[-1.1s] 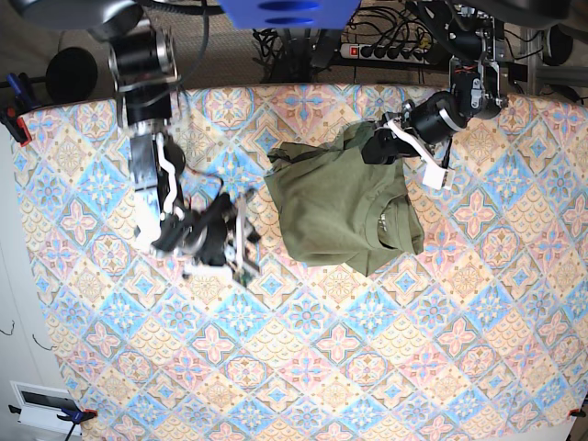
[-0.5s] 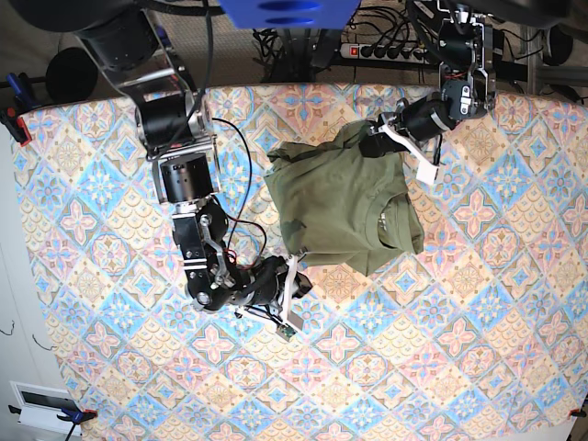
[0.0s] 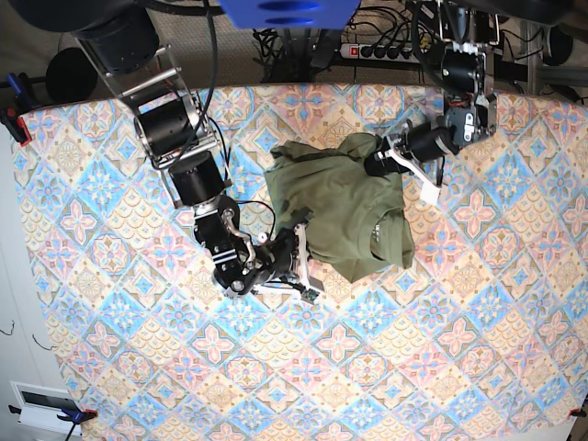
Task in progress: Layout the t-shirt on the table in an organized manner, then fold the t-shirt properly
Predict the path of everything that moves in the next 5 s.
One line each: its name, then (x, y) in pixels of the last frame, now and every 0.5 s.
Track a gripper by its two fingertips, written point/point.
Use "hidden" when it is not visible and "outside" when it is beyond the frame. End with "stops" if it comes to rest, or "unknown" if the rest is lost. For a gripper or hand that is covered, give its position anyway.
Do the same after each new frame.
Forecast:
olive green t-shirt: (342, 203) (328, 207) (314, 208) (300, 210) (299, 210) (291, 217) (224, 254) (208, 256) stops
robot's left gripper: (370, 164)/(370, 164) (391, 213)/(390, 213) (324, 257)/(324, 257) (406, 257)/(406, 258) (432, 233)/(432, 234) (432, 221)/(432, 221) (431, 216)/(431, 216) (423, 202)/(422, 202) (460, 155)/(459, 155) (455, 82)/(454, 83) (434, 4)/(433, 4)
robot's right gripper: (302, 240)/(301, 241) (257, 195)/(256, 196) (225, 180)/(224, 182) (278, 181)/(276, 182) (347, 171)/(347, 172) (334, 167)/(334, 168) (242, 194)/(241, 194) (211, 200)/(210, 200) (171, 113)/(170, 114) (93, 53)/(93, 53) (120, 7)/(119, 7)

